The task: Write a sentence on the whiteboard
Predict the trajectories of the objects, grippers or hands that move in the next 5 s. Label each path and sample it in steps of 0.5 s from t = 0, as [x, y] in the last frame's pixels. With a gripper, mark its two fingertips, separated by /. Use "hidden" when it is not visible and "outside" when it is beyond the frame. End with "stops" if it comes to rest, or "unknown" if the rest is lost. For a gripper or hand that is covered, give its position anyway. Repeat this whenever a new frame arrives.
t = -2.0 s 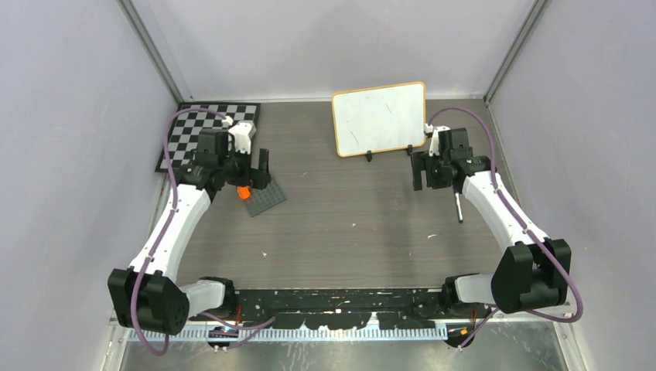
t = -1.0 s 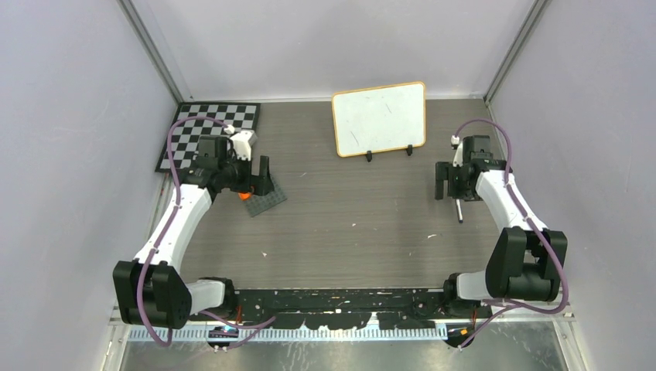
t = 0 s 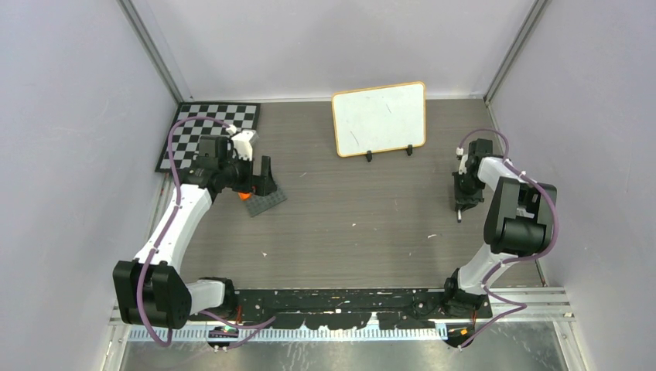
white marker: [458, 201] [435, 189] [378, 204] [345, 219] [342, 219] [329, 189] [324, 169] [325, 161] [325, 161] [323, 160] hidden
blue marker cap: hidden [430, 172] [364, 189] [326, 208] hidden hidden hidden hidden hidden hidden hidden
robot's left gripper: [250, 182]/[276, 187] [254, 182]/[279, 187] [284, 176]/[296, 176] [315, 204]/[321, 202] [327, 209]/[327, 209] [311, 187]/[311, 186] [310, 165]/[310, 164] [313, 160]/[313, 160] [315, 161]/[315, 160] [314, 160]/[314, 159] [281, 156]/[281, 155]
robot's right gripper: [458, 209]/[460, 210] [436, 196]/[436, 196] [371, 197]/[371, 197] [353, 224]/[353, 224] [349, 222]/[349, 222] [350, 183]/[365, 172] [331, 168]/[342, 168] [324, 157]/[328, 162] [323, 160]/[325, 162] [323, 158]/[324, 159] [349, 143]/[350, 144]

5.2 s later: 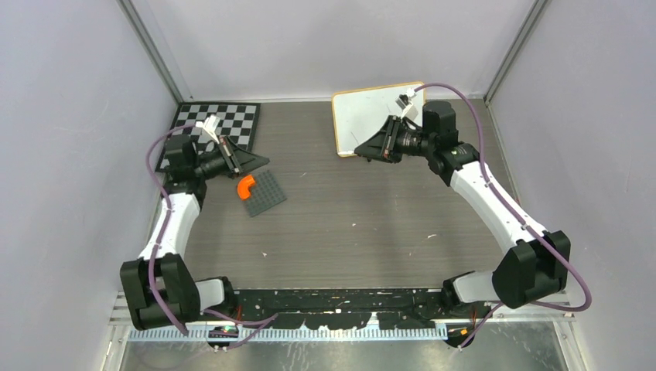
white marker: hidden [382, 162] [383, 171] [400, 174] [410, 177] [415, 177] [423, 174] [441, 171] [456, 169] stops
robot's left gripper: [267, 161]/[267, 160] [247, 175]/[249, 175] [229, 196]/[232, 196] [214, 211]/[217, 212] [215, 216]/[222, 219] [213, 214]/[228, 218] [254, 174]/[268, 183] [345, 162]/[357, 171] [368, 145]/[384, 148] [362, 152]/[377, 153] [364, 152]/[373, 153]
robot's right gripper: [357, 151]/[358, 152] [371, 163]/[372, 163] [373, 172]/[375, 173] [392, 179]/[394, 180] [400, 179]/[402, 180] [403, 179]/[405, 179] [413, 175]/[415, 175] [429, 170]/[431, 171] [445, 168]/[447, 169] stops

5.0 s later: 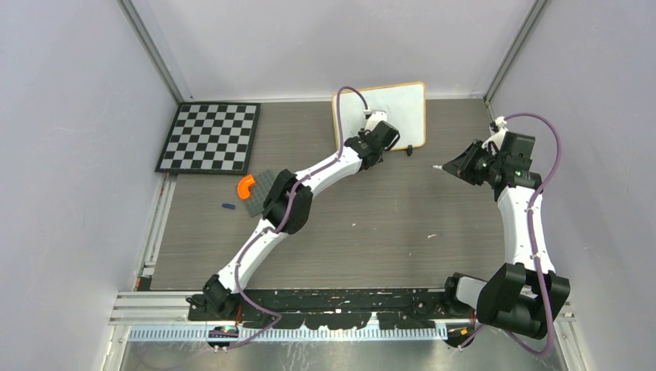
yellow-framed whiteboard: [379, 120] [372, 131] [359, 145] [353, 151] [353, 151] [353, 151] [353, 151] [343, 163] [331, 180] [316, 195] [304, 209]
robot's left gripper: [365, 152]/[372, 153] [357, 162]/[358, 162] [339, 184]/[344, 184] [357, 200]/[378, 213] [345, 186]/[330, 208] [352, 193]/[340, 199] [346, 188]/[338, 192] [342, 193]/[340, 194] [334, 218]/[332, 220] [323, 237]/[322, 239] [328, 246]/[315, 262]

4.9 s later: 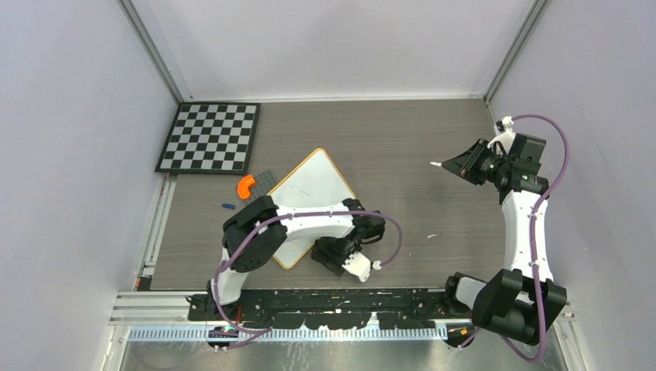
white marker: [454, 166] [449, 162] [424, 162] [390, 170] [371, 180] [362, 187] [351, 195] [342, 184] [337, 185] [333, 191] [324, 195]
yellow-framed whiteboard: [303, 209] [303, 209] [301, 209] [302, 209] [305, 204] [311, 199] [317, 204] stops
robot's left gripper: [324, 246]/[314, 258] [340, 175]/[344, 208] [270, 160]/[290, 170] [284, 182]/[290, 184] [291, 178]/[292, 178] [302, 173]/[302, 173] [311, 175]/[312, 176] [284, 166]/[300, 173] [266, 169]/[288, 181] [277, 182]/[294, 190] [285, 186]/[296, 189]
robot's right gripper: [445, 165]/[446, 166] [445, 161]/[447, 162] [413, 160]/[415, 160] [376, 176]/[378, 175] [363, 186]/[365, 185] [355, 187]/[356, 185] [343, 200]/[344, 198] [332, 187]/[333, 185] [327, 176]/[329, 174] [327, 194]/[328, 192] [315, 201]/[316, 199]

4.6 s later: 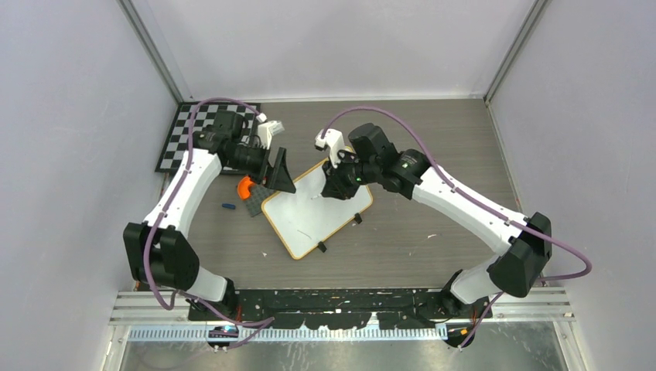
white marker: [331, 193] [320, 197] [315, 200] [315, 201] [314, 203] [314, 205] [318, 207] [318, 207] [316, 206] [315, 205] [311, 203]
yellow-framed whiteboard: [317, 204] [317, 204] [317, 204] [317, 204] [322, 205] [330, 206] stops
robot's left gripper: [281, 184]/[296, 189] [287, 186]/[296, 188] [292, 190]/[299, 191] [296, 191]/[300, 192] [305, 191]/[305, 191] [310, 189]/[310, 190] [298, 188]/[304, 190] [296, 193]/[298, 194] stops
robot's right gripper: [323, 194]/[325, 192] [311, 199]/[312, 197] [306, 203]/[308, 201] [305, 206]/[306, 204] [305, 207]/[306, 204] [305, 209]/[306, 207] [311, 209]/[312, 206] [310, 208]/[311, 206] [308, 208]/[309, 206] [307, 207]/[308, 205] [302, 206]/[304, 204]

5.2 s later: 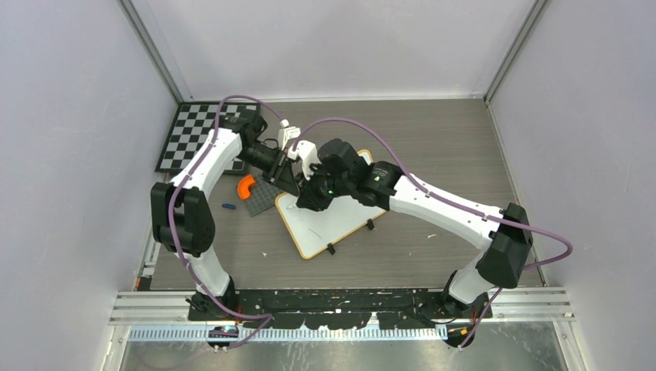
white marker: [308, 202] [312, 200] [328, 190] [349, 178] [353, 178] [324, 196] [353, 165] [351, 183] [338, 206] [334, 204] [325, 209]
robot's right gripper: [299, 203]/[301, 201] [302, 201]/[303, 198] [310, 197]/[311, 194] [341, 178]/[342, 177] [346, 181]/[348, 179] [313, 194]/[315, 192] [341, 163]/[343, 160] [346, 187]/[347, 185] [330, 213]/[330, 211] [329, 202]/[330, 199] [316, 207]/[317, 204]

